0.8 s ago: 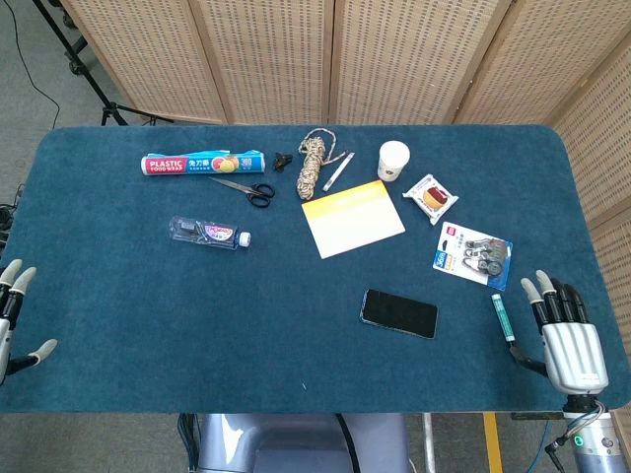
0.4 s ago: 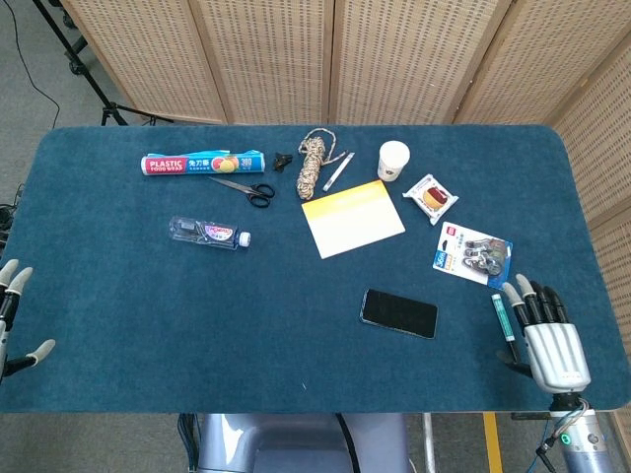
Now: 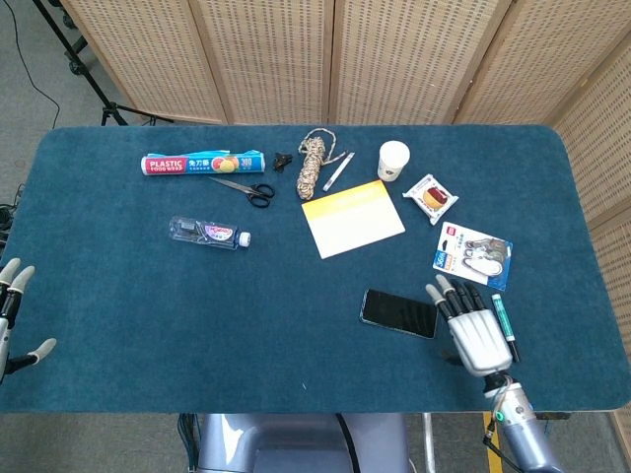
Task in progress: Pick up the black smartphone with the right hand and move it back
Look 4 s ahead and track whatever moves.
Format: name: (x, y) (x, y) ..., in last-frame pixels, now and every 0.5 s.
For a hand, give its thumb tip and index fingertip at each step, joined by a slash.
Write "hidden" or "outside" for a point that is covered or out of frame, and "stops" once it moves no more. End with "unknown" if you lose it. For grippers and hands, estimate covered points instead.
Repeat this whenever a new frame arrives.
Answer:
black smartphone with light blue back: (399, 313) (399, 313) (399, 313) (399, 313) (400, 310) (399, 300) (399, 281) (400, 265) (401, 267)
left robot hand: (54, 340)/(34, 267) (53, 340)/(31, 266) (52, 339)/(30, 265) (51, 339)/(30, 265) (51, 339)/(29, 265) (51, 339)/(29, 265) (49, 338)/(26, 264) (47, 337)/(22, 263) (45, 337)/(20, 264)
right robot hand: (442, 354)/(428, 286) (415, 351)/(394, 290) (397, 345)/(375, 291) (395, 339)/(378, 291) (399, 333)/(384, 288) (399, 322)/(386, 282) (404, 287)/(396, 252) (411, 255)/(406, 222) (414, 257)/(404, 217)

